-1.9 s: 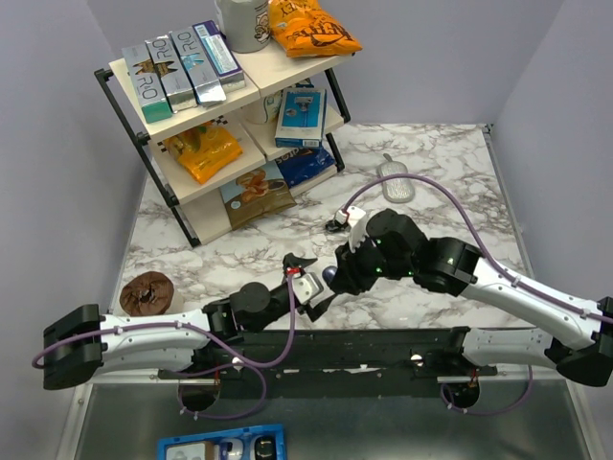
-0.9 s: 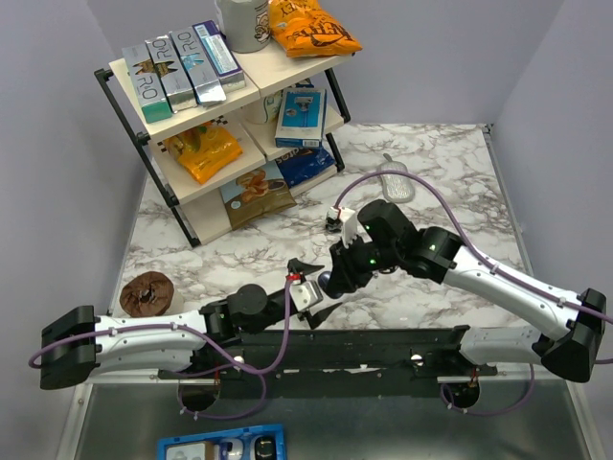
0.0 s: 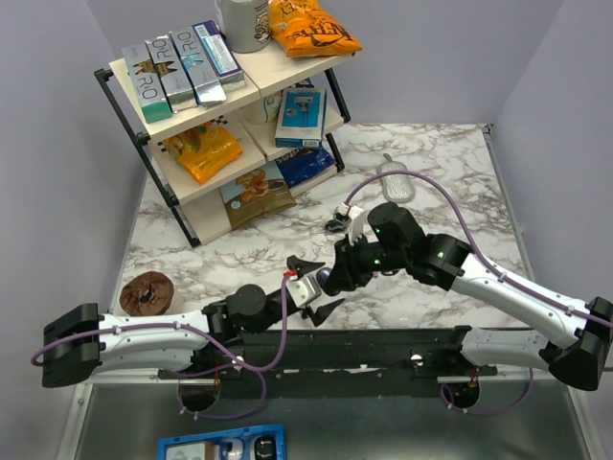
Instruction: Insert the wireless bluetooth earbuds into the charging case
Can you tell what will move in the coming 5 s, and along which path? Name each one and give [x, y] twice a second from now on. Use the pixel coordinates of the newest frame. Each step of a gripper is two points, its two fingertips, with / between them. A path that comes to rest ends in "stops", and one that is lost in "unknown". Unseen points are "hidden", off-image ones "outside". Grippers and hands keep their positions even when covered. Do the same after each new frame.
lavender charging case: [327, 279] [327, 279] [327, 279] [328, 281] [329, 283] [330, 283] [331, 280] [331, 280] [331, 280] [350, 270] [361, 286]
robot's left gripper: [328, 265]/[345, 297] [330, 267]/[344, 293] [331, 269]/[344, 293] [332, 270]/[345, 294] [331, 271]/[344, 295] [331, 271]/[343, 295] [331, 269]/[344, 294] [330, 269]/[343, 293] [330, 268]/[343, 292] [320, 266]/[339, 297] [342, 276]/[343, 308]
robot's right gripper: [325, 285]/[329, 281] [325, 286]/[330, 282] [323, 287]/[331, 279] [327, 277]/[342, 266] [330, 275]/[345, 264] [336, 271]/[352, 260] [335, 277]/[348, 266] [335, 278]/[340, 273] [338, 277]/[341, 274] [358, 266]/[360, 263] [368, 279]/[370, 275]

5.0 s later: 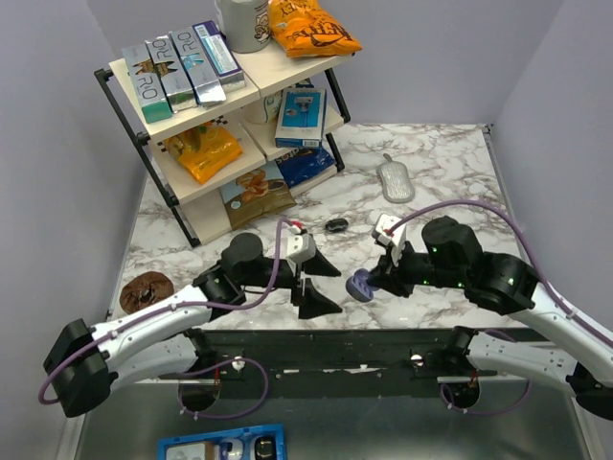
lavender charging case: [361, 286] [357, 287] [352, 285] [352, 285] [352, 285] [350, 284] [341, 274] [330, 275] [321, 276] stops
robot's left gripper: [342, 276]/[343, 308] [354, 293]/[346, 319] [353, 284]/[351, 304] [354, 282]/[353, 298] [353, 286]/[353, 296] [353, 287]/[353, 296] [341, 277]/[344, 286] [330, 278]/[335, 287] [320, 278]/[326, 287] stops
robot's right gripper: [368, 279]/[370, 275] [364, 281]/[365, 277] [359, 279]/[360, 275] [358, 280]/[359, 276] [358, 280]/[359, 276] [356, 285]/[361, 273] [364, 248]/[384, 237] [372, 269]/[383, 269] [367, 266]/[377, 266] [361, 265]/[373, 265] [360, 272]/[369, 272]

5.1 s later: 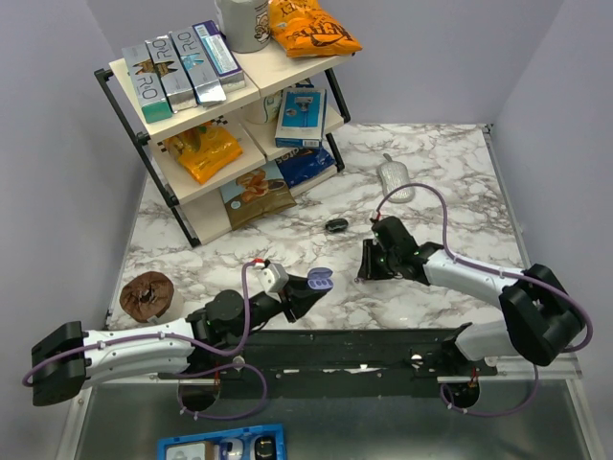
robot's right gripper: [360, 274]/[368, 273] [361, 278]/[365, 278] [362, 277]/[364, 277] [352, 275]/[363, 277] [360, 258]/[366, 258] [355, 268]/[364, 267] [354, 274]/[362, 273] [355, 274]/[358, 274] [356, 277]/[356, 277] stops

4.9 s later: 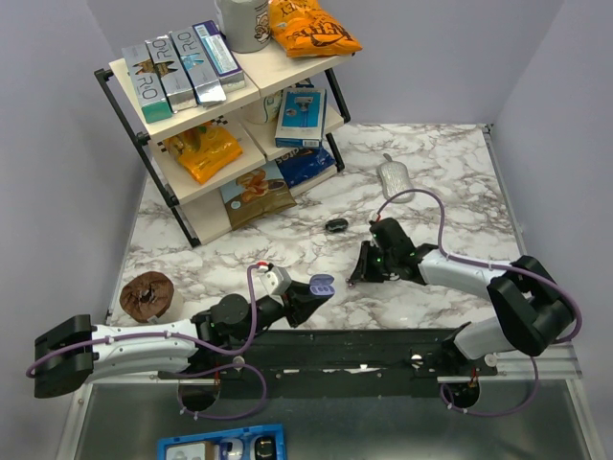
lavender charging case: [322, 285] [322, 285] [322, 285] [323, 285] [322, 286] [327, 288] [333, 279] [344, 282] stops
purple earbud: [351, 282] [350, 282] [350, 283] [349, 284] [357, 280] [362, 268] hidden hidden hidden hidden hidden
robot's left gripper: [323, 288]/[328, 296] [323, 288]/[328, 296] [323, 288]/[328, 296] [323, 289]/[328, 297] [323, 289]/[328, 297] [324, 293]/[329, 301] [330, 279]/[332, 288] [343, 285]/[343, 293] stops
robot's right gripper: [352, 278]/[356, 279] [354, 279]/[356, 279] [351, 280]/[356, 280] [352, 282]/[352, 282] [361, 281]/[361, 281] [368, 252]/[368, 252] [379, 254]/[379, 254] [374, 260]/[374, 260] [361, 268]/[361, 268] [356, 277]/[356, 277] [355, 278]/[355, 278]

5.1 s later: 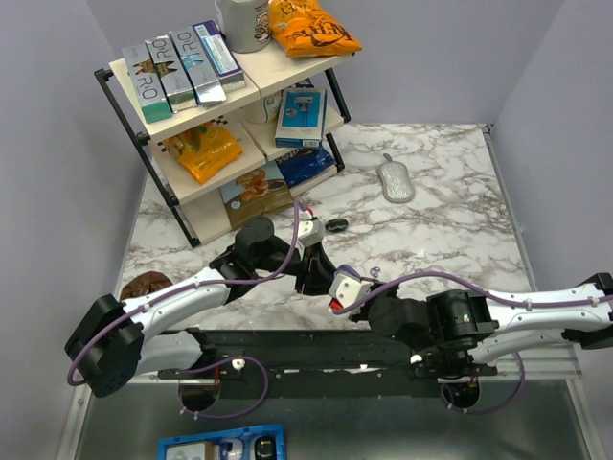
lavender charging case: [346, 277] [347, 277] [347, 277] [347, 277] [346, 274] [345, 277] [327, 276] [323, 272] [323, 274] stops
purple earbud: hidden hidden hidden hidden hidden [348, 283] [332, 281] [328, 278] [328, 280] stops
robot's left gripper: [346, 281]/[345, 289] [346, 280]/[345, 289] [346, 280]/[345, 288] [346, 280]/[345, 288] [346, 278]/[345, 286] [345, 280]/[346, 289] [327, 279]/[331, 287] [323, 276]/[328, 283] [323, 278]/[328, 286] stops
robot's right gripper: [355, 278]/[355, 278] [355, 279]/[355, 279] [354, 280]/[354, 280] [351, 283]/[351, 283] [354, 281]/[364, 266] [386, 233]/[407, 227] [373, 270]/[381, 269] [364, 273]/[372, 272] [366, 271]/[381, 270] [361, 275]/[377, 274] [349, 270]/[364, 270]

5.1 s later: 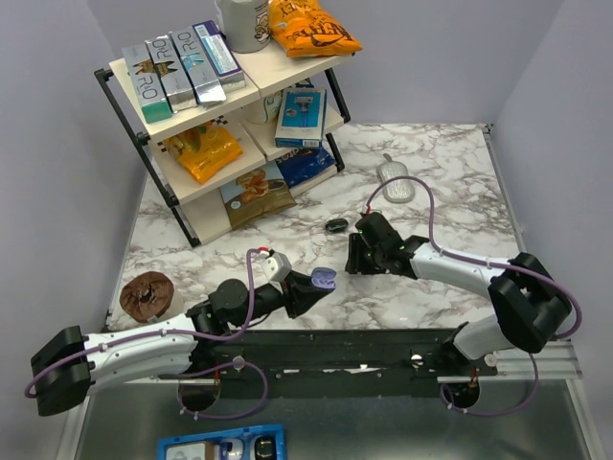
purple earbud: hidden [371, 270] [370, 270] [369, 272] [368, 273] [368, 273] [360, 271] [347, 267] [347, 271] stops
robot's right gripper: [348, 268]/[362, 268] [367, 259]/[382, 259] [375, 265]/[386, 266] [370, 267]/[380, 268] [366, 268]/[375, 268] [369, 273]/[374, 273] [366, 265]/[368, 265] [346, 261]/[347, 260] [350, 273]/[355, 267] [350, 262]/[361, 251] [338, 258]/[348, 255]

